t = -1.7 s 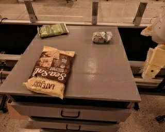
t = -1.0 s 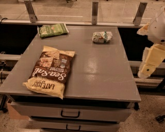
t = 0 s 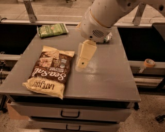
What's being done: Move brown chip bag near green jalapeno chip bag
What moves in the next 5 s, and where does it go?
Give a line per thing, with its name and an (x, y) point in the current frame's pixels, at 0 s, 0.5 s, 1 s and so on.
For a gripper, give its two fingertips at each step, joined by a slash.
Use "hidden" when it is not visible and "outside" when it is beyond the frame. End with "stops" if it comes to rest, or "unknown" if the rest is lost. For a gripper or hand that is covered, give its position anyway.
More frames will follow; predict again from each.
brown chip bag: (50, 71) (50, 71) (50, 71) (50, 71) (49, 71) (48, 71) (48, 70) (47, 68) (47, 68) stops
robot gripper: (78, 69)/(76, 29) (71, 70)/(71, 30) (57, 69)/(58, 35) (43, 70)/(47, 42) (39, 74)/(45, 49) (41, 74)/(46, 55) (41, 71)/(45, 57) (42, 69)/(45, 58) (41, 69)/(45, 58) (41, 69)/(45, 58) (41, 67)/(44, 57)

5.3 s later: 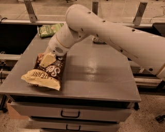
brown chip bag: (46, 67) (44, 65) (43, 71) (43, 71) (43, 71) (43, 71) (43, 71) (43, 71) (43, 71) (42, 67) (41, 60)
robot gripper: (41, 66)/(44, 56) (38, 58)/(40, 50) (36, 52)/(37, 46) (37, 55)/(38, 40) (38, 62)/(42, 37) (39, 67)/(45, 41) (40, 69)/(46, 46) (41, 66)/(44, 52) (42, 61)/(43, 55) (41, 55)/(41, 50) (39, 48)/(39, 44)

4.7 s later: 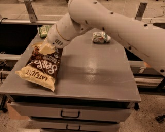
brown chip bag: (42, 65) (41, 58) (42, 50) (46, 37) (48, 29) (50, 27) (56, 27) (62, 30) (66, 31) (68, 32) (70, 33)
robot gripper: (40, 53)/(41, 48) (38, 46)/(39, 41) (39, 39)/(39, 34) (43, 27)/(43, 22) (46, 19)/(46, 14) (47, 18)/(48, 13) (54, 19)/(54, 14) (61, 21)/(62, 17) (65, 22)/(65, 18) (66, 24)/(67, 18) (66, 25)/(68, 15)

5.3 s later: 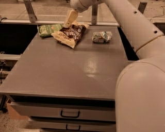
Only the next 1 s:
robot gripper: (66, 26)/(69, 12) (69, 16)/(71, 6) (71, 5)/(73, 0)

